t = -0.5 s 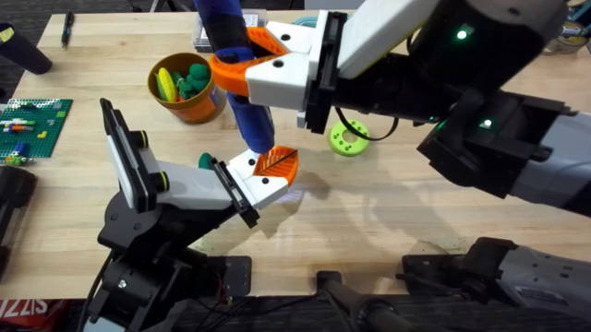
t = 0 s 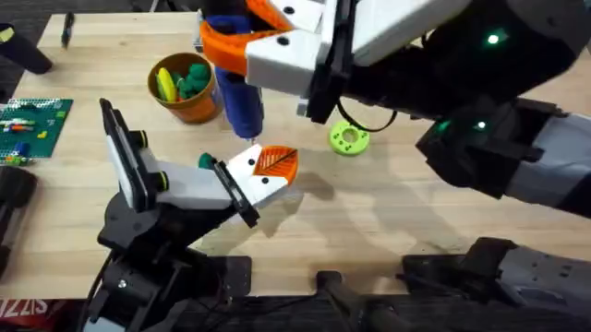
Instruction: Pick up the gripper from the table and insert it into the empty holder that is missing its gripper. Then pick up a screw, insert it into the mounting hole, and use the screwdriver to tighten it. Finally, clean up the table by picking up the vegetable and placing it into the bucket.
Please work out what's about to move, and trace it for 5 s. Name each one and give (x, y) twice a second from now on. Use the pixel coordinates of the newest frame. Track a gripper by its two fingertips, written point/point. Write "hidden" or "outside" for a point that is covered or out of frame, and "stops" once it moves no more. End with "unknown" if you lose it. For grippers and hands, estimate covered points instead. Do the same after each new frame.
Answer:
blue electric screwdriver: (233, 55) (229, 61) (225, 66) (222, 68) (221, 70) (220, 69) (224, 66) stops
right gripper: (201, 32)/(219, 0) (198, 43)/(214, 10) (195, 54)/(210, 20) (193, 58)/(207, 25) (192, 63)/(206, 30) (190, 61)/(204, 28) (195, 57)/(209, 23) (198, 64)/(211, 31) (199, 60)/(213, 29) (197, 56)/(211, 25) (198, 61)/(212, 31)

